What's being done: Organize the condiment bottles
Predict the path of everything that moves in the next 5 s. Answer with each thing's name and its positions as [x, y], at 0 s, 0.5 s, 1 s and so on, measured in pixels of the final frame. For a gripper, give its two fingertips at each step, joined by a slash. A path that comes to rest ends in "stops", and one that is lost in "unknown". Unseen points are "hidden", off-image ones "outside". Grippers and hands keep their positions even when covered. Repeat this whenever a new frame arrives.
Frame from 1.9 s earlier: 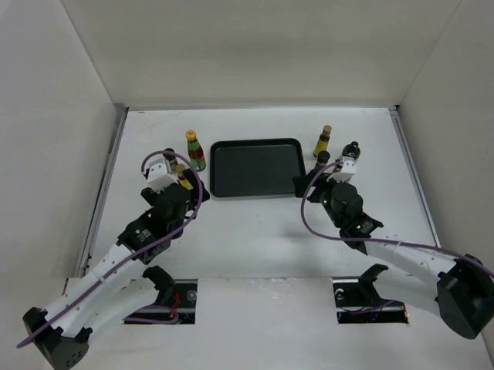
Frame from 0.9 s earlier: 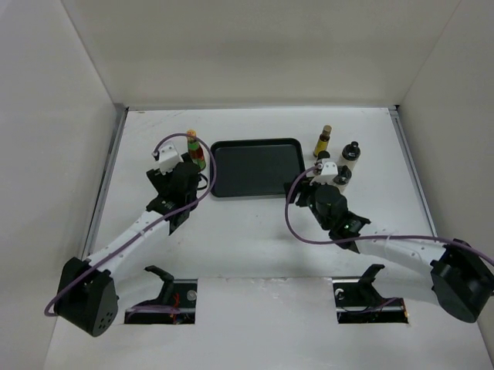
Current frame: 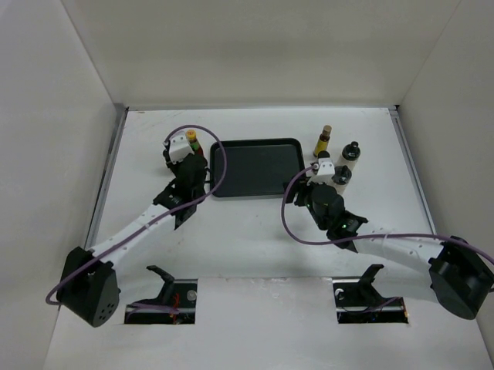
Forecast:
red sauce bottle with yellow cap: [195, 150] [195, 150] [195, 150] [195, 150] hidden [195, 150] [195, 150] [195, 150] hidden [229, 161] [244, 141]
robot's left gripper: [184, 162]/[192, 159] [221, 138]/[229, 136] [218, 130]/[226, 129] [214, 135]/[228, 132] [208, 114]/[233, 109] [180, 132]/[200, 125] [185, 140]/[198, 136] [185, 137]/[194, 134] [179, 142]/[189, 139] [218, 146]/[229, 145] [245, 126]/[255, 126]
robot's right gripper: [284, 183]/[302, 181] [284, 182]/[302, 180] [284, 182]/[302, 180] [284, 183]/[302, 181] [283, 185]/[302, 183] [281, 185]/[304, 183] [281, 185]/[303, 183] [281, 186]/[303, 183] [281, 185]/[303, 183] [287, 179]/[309, 178] [291, 177]/[313, 178]

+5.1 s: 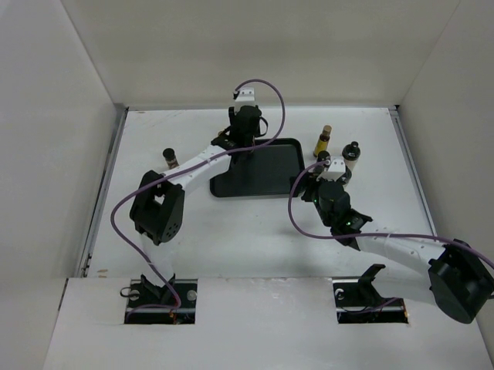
robot's left gripper: [242, 124]/[252, 123] [238, 123]/[248, 122] [232, 112]/[257, 109] [160, 139]/[180, 126] [158, 156]/[174, 145] [162, 155]/[175, 147] [164, 154]/[173, 148] [168, 160]/[177, 154] [190, 150]/[201, 145] [219, 162]/[230, 159] [221, 167]/[232, 164]

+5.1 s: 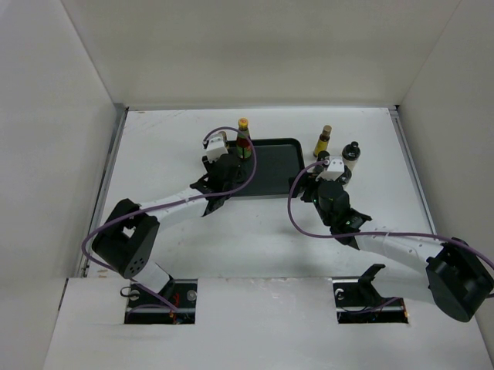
white bottle with black cap: [340, 181] [340, 181] hidden [340, 181] [340, 181] hidden [271, 178] [250, 174] stops
robot's left gripper: [221, 167]/[232, 164] [213, 164]/[237, 158] [196, 178]/[208, 173] [190, 193]/[207, 185] [193, 193]/[211, 184] [190, 193]/[209, 183] [188, 195]/[207, 185] stops
robot's right gripper: [290, 178]/[312, 179] [293, 175]/[312, 175] [319, 164]/[338, 168] [332, 175]/[358, 183] [332, 173]/[350, 180] [321, 180]/[340, 184] [251, 169]/[269, 166] [242, 169]/[267, 165] [313, 150]/[338, 157] [319, 155]/[331, 158] [278, 126]/[290, 127]

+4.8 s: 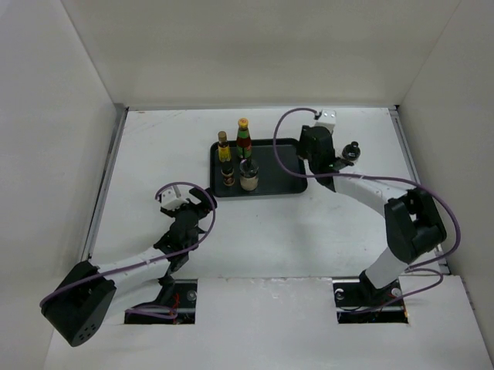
small yellow-label bottle: hidden [323, 142] [323, 142] [323, 142] [323, 142] [312, 142] [292, 144] [286, 147] stops
robot's right gripper: [302, 142]/[315, 143] [265, 140]/[277, 140] [261, 145]/[280, 144] [293, 122]/[315, 125] [318, 127]/[337, 131] [319, 134]/[327, 135] [287, 134]/[296, 134] [279, 135]/[299, 135] [340, 133]/[365, 143] [345, 151]/[360, 157] [310, 158]/[328, 161]

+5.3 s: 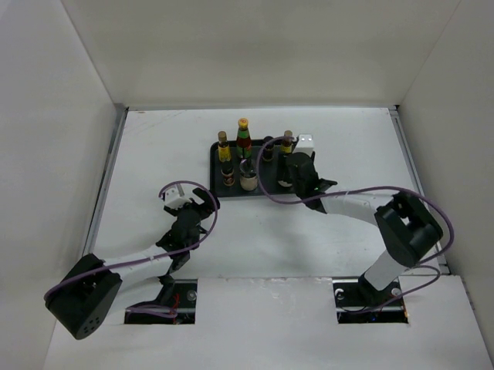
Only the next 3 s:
robot's left gripper: [192, 198]/[212, 189] [196, 194]/[219, 185] [199, 193]/[223, 184] [201, 197]/[227, 189] [204, 200]/[231, 193] [198, 199]/[225, 191] [171, 207]/[194, 191]
robot's right gripper: [280, 166]/[298, 165] [278, 162]/[303, 161] [329, 165]/[350, 177] [330, 164]/[348, 179] [325, 168]/[343, 182] stops

